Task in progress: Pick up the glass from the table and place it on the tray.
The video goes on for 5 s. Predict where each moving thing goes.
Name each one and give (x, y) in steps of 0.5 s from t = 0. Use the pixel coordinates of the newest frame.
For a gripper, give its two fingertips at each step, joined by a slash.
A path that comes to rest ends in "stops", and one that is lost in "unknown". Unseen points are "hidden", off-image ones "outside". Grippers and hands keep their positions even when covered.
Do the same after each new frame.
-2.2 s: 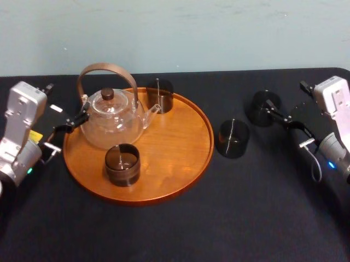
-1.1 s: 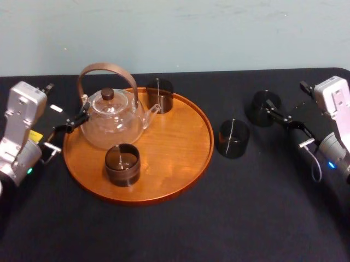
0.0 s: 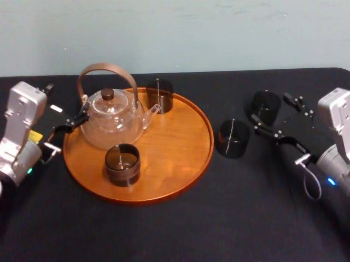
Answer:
robot's right gripper: (255, 117)/(285, 99) (236, 139)/(263, 118) (236, 148)/(263, 128) (233, 157)/(259, 139) (235, 153)/(261, 136) (232, 147)/(257, 131) (223, 145)/(247, 130) (218, 146)/(241, 130) (216, 144)/(239, 128) stops

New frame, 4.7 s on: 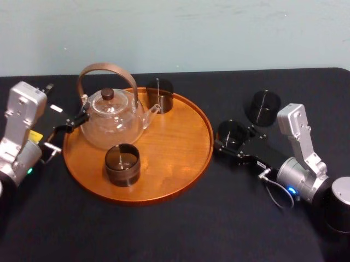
smoky glass cup: (231, 139) (231, 135) (216, 133) (197, 131) (183, 135) (172, 143) (164, 150) (161, 155) (161, 156) stops
robot's right gripper: (217, 143)/(238, 129) (217, 141)/(238, 127) (209, 136)/(231, 119) (184, 138)/(204, 119) (169, 143)/(189, 122) (158, 151)/(178, 130) (150, 159)/(169, 137) (147, 164)/(165, 141) (145, 164)/(163, 142) (147, 166)/(164, 144) (147, 167)/(164, 145)

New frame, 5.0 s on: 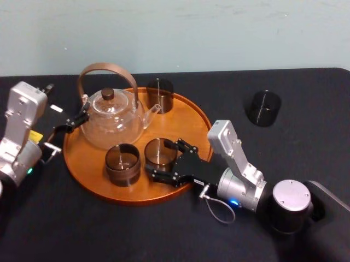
robot's right gripper: (147, 167)/(164, 145) (146, 169)/(163, 147) (145, 170)/(162, 149) (144, 179)/(163, 155) (149, 174)/(168, 149) (150, 172)/(169, 146) (158, 169)/(178, 143) (186, 160)/(208, 138) (229, 142)/(253, 126) (253, 135)/(279, 123) (262, 128)/(288, 118)

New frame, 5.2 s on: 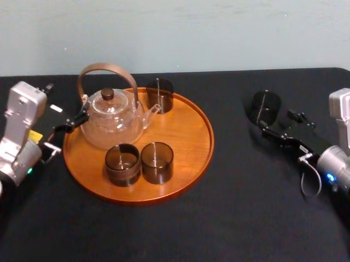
smoky glass cup: (265, 109) (265, 109) (265, 109) (264, 108) (264, 107) (262, 106) (258, 105) (243, 102) (217, 103) (199, 107) (192, 113)
robot's right gripper: (262, 125)/(288, 115) (258, 122)/(283, 112) (260, 119)/(286, 110) (257, 115)/(282, 106) (249, 110)/(272, 101) (247, 108)/(271, 99) (247, 107)/(268, 99) (228, 106)/(249, 95) (201, 109)/(222, 95) (185, 114)/(204, 99) (179, 118)/(197, 104)

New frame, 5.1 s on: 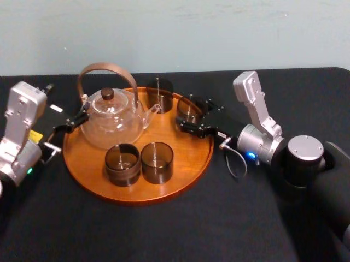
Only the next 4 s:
robot's right gripper: (177, 119)/(196, 105) (174, 123)/(192, 109) (174, 123)/(193, 109) (175, 125)/(195, 109) (188, 132)/(209, 117) (215, 129)/(238, 114) (254, 111)/(279, 100) (262, 107)/(288, 98) (261, 108)/(287, 98)

